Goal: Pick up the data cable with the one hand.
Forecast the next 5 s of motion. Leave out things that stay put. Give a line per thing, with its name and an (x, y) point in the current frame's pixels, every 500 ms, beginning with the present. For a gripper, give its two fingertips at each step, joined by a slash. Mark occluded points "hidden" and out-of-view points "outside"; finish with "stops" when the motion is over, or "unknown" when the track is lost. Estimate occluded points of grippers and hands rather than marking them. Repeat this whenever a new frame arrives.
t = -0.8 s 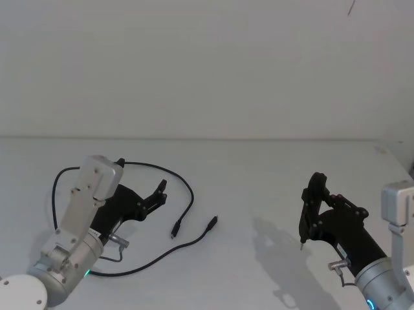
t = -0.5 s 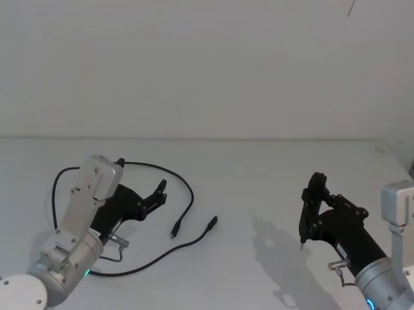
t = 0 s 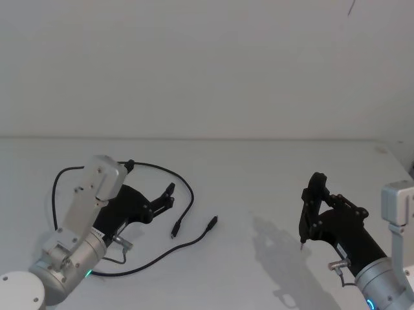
black data cable: (136, 216) (136, 216) (136, 215) (136, 214) (136, 214) (136, 214) (137, 214) (144, 216) (150, 217) (156, 216) (157, 216)
black handheld probe tool: (310, 207) (310, 207) (310, 206) (310, 205) (310, 204) (310, 204) (310, 204) (310, 206) (305, 199) (291, 183) (265, 162)
left gripper: (133, 161)/(173, 183) (158, 175)/(194, 204) (166, 193)/(196, 223) (174, 212)/(197, 243) (179, 225)/(196, 254) (179, 232)/(193, 252) (182, 237)/(191, 249) (193, 236)/(197, 243) (202, 233)/(204, 239) (209, 231)/(211, 237) (210, 231)/(212, 237)
right gripper: (305, 192)/(318, 186) (305, 192)/(318, 186) (305, 191)/(318, 185) (305, 189)/(318, 184) (305, 189)/(318, 183) (305, 189)/(318, 183) (305, 189)/(318, 183) (305, 191)/(318, 185) (300, 184)/(313, 178) (286, 168)/(300, 163) (260, 147)/(273, 142)

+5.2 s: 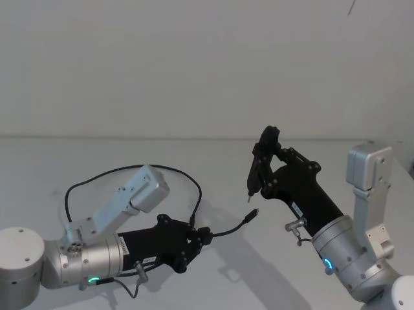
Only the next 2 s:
black handheld probe tool: (261, 161) (265, 169) stops
right gripper: (256, 146)/(269, 141) (260, 154)/(273, 148) (263, 155)/(276, 150) (263, 156)/(276, 151) (260, 157)/(273, 152)

